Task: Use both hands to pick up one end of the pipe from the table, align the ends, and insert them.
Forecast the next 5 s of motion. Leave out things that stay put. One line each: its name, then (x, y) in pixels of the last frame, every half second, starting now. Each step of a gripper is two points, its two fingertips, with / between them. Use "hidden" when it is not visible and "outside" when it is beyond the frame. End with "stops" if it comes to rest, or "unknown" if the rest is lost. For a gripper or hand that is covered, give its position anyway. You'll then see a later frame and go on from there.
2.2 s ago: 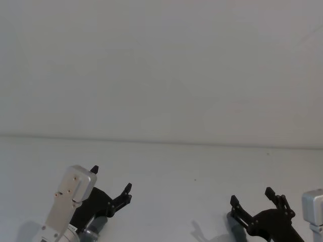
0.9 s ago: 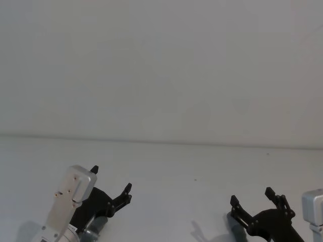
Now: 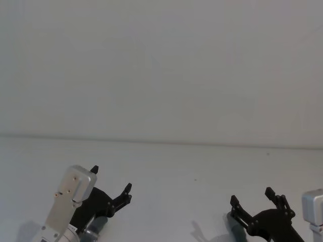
robot's left gripper: (99, 167)/(130, 185) (98, 170)/(130, 187) (87, 188)/(120, 201) (75, 204)/(109, 218) (68, 213)/(103, 226) (66, 226)/(101, 237) (62, 233)/(98, 241) (59, 227)/(94, 235) (61, 227)/(96, 234) (63, 229)/(97, 236) (67, 227)/(99, 238)

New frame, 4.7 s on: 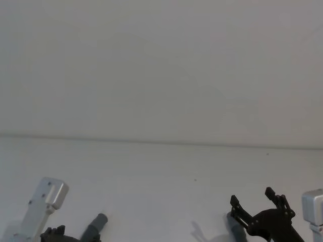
robot's left gripper: (65, 227)/(98, 237) (67, 227)/(99, 239) (68, 229)/outside (73, 230)/outside (76, 231)/outside (82, 233)/outside (87, 236)/(96, 240) stops
robot's right gripper: (231, 198)/(265, 189) (231, 198)/(265, 188) (231, 198)/(265, 189) (231, 198)/(265, 189) (231, 198)/(265, 188) (231, 198)/(265, 188) (231, 198)/(265, 188) (231, 198)/(265, 188) (230, 200)/(264, 190) (234, 210)/(266, 197) (242, 223)/(275, 209)

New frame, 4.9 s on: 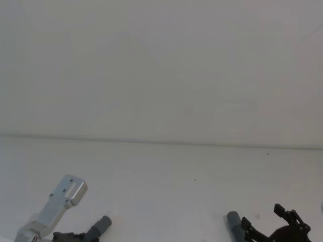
robot's right gripper: (241, 220)/(274, 206) (240, 241)/(272, 224) outside/(265, 234) outside/(265, 233) outside/(263, 236) outside/(258, 235) outside/(255, 234) outside/(255, 238) outside outside outside

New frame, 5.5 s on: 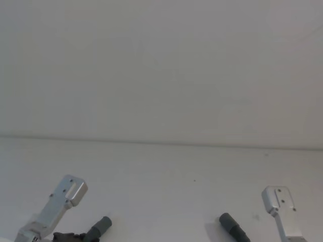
gray pipe with white connector: (97, 230) (97, 230) (98, 228) (103, 218) (103, 201) (109, 195) (116, 198) (124, 204) (130, 211) (133, 215) (134, 215)
gray pipe with open socket: (236, 231) (231, 231) (226, 221) (222, 208) (219, 211) (215, 217) (211, 224) (209, 229) (208, 231) (208, 228) (208, 227)
robot's left gripper: (87, 236)/(96, 240) (87, 236)/(96, 240) (87, 235)/(97, 239) (91, 224)/(99, 230) (90, 204)/(97, 213) (95, 195)/(100, 205) (103, 198)/(107, 209) (111, 204)/(114, 215) (118, 209)/(119, 220) (122, 214)/(123, 226) (121, 213)/(122, 224)
robot's right gripper: outside outside (230, 237)/(237, 236) (225, 223)/(232, 221) (223, 227)/(229, 224) (222, 234)/(227, 229) (220, 241)/(225, 234) outside/(223, 239) outside/(221, 239) outside/(221, 235) (215, 240)/(220, 232)

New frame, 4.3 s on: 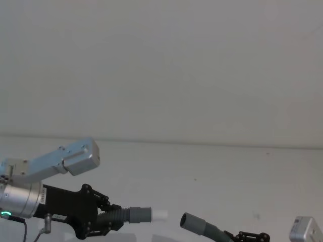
gray pipe with white connector: (133, 215) (133, 215) (134, 215) (136, 215) (138, 213) (140, 212) (142, 208) (144, 206) (147, 205) stops
robot's left gripper: (120, 212)/(121, 224) (122, 214)/(123, 225) (121, 212)/(122, 223) (127, 213)/(127, 224) (128, 211)/(128, 223) (128, 208)/(128, 219) (131, 203)/(130, 215) (133, 202)/(133, 213) (136, 201)/(135, 212) (138, 202)/(138, 213) (139, 203)/(138, 214)

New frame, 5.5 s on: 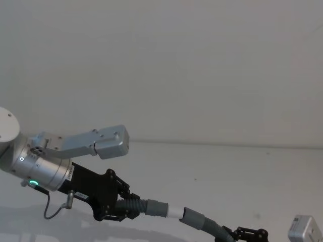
gray pipe with white connector: (150, 207) (149, 207) (149, 208) (149, 206) (153, 201) (156, 199) (153, 200) (149, 202) stops
robot's left gripper: (138, 203)/(138, 214) (140, 202)/(139, 214) (140, 204)/(139, 215) (137, 202)/(136, 213) (141, 195)/(140, 205) (145, 193)/(143, 204) (141, 195)/(140, 206) (136, 196)/(135, 207) (133, 196)/(132, 207) (134, 196)/(133, 207) (137, 196)/(136, 208)

